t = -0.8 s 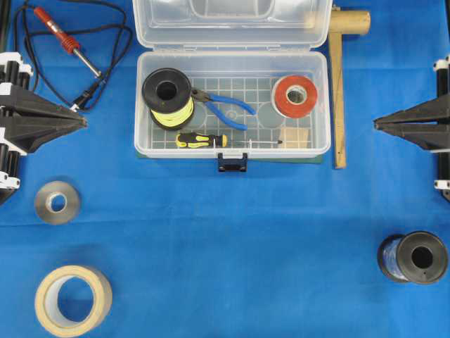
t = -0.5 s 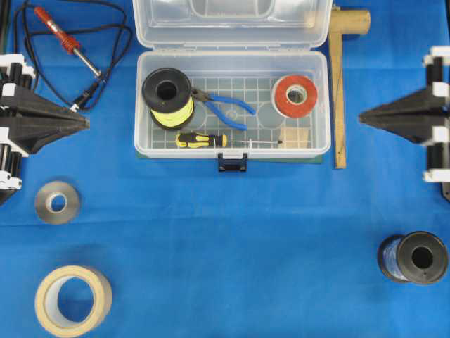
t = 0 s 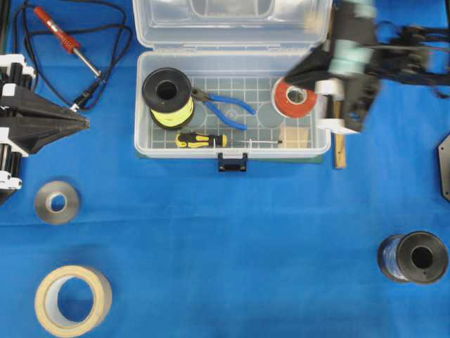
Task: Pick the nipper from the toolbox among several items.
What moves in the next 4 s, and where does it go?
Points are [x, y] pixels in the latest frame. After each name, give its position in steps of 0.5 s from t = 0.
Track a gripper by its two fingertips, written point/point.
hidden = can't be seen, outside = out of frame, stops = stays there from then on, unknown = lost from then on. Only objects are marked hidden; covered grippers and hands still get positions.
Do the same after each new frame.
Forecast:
blue-handled nipper: [222, 108] [222, 108] [222, 108] [227, 111] [232, 115] [232, 152] [228, 210] [229, 230] [230, 228]
robot's right gripper: [285, 85]/[287, 74] [240, 102]/[247, 69] [232, 110]/[239, 83] [233, 95]/[235, 86] [244, 64]/[248, 53] [247, 189]/[247, 176] [244, 228]/[245, 218] [244, 231]/[248, 203] [270, 201]/[273, 150]

